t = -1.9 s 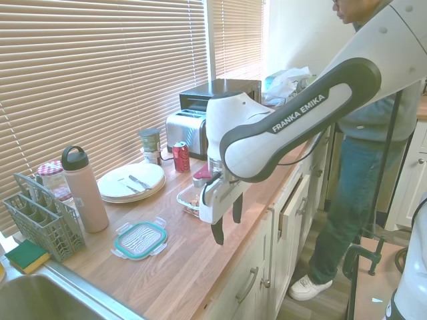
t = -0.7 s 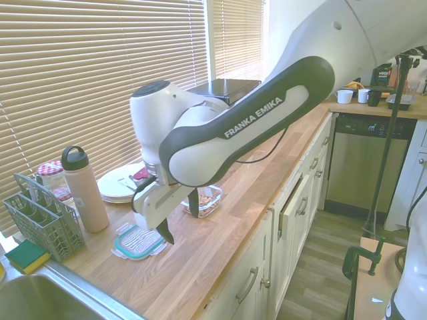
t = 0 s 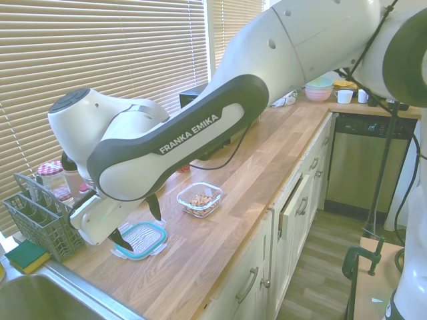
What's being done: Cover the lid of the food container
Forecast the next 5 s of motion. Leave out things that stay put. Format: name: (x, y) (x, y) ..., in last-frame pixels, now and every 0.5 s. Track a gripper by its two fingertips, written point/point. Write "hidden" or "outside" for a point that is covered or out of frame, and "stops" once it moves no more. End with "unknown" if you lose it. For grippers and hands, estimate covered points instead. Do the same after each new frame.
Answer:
Franka robot gripper: (133, 251)/(159, 221) (119, 254)/(146, 224) (117, 259)/(144, 229) (119, 264)/(145, 233) (119, 262)/(144, 233) (119, 260)/(143, 232) (120, 260)/(144, 232) (121, 260)/(144, 234) (122, 258)/(142, 235) (125, 256)/(138, 241) (128, 256)/(135, 248)

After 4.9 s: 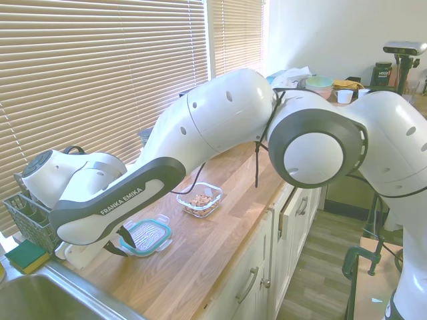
clear lid with teal rim: (145, 237) (145, 238) (143, 235) (143, 227) (149, 221) (155, 210) (165, 201) (173, 197) (174, 196) (181, 190) (187, 186)
Franka robot gripper: (127, 256)/(135, 248) (129, 255)/(134, 249) (125, 246)/(129, 241) (128, 230)/(133, 225) (138, 213)/(143, 209) (149, 195)/(154, 192) (160, 185)/(165, 183) (170, 181)/(174, 178) (171, 179)/(176, 176) (179, 172)/(184, 170) (187, 166)/(191, 164)

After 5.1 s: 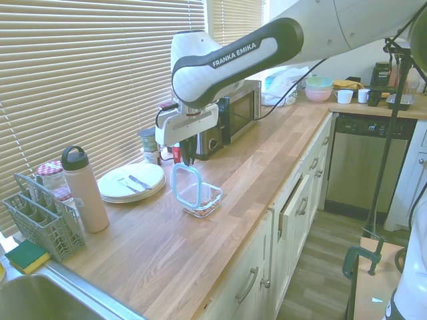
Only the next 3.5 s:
clear lid with teal rim: (187, 185) (192, 186) (196, 190) (198, 195) (201, 195) stops
Franka robot gripper: (187, 166)/(192, 164) (198, 164)/(202, 162) (209, 171)/(213, 169) (214, 182)/(219, 180) (218, 185)/(222, 183) (218, 186)/(223, 183) (213, 179)/(224, 175) (211, 175)/(224, 171)

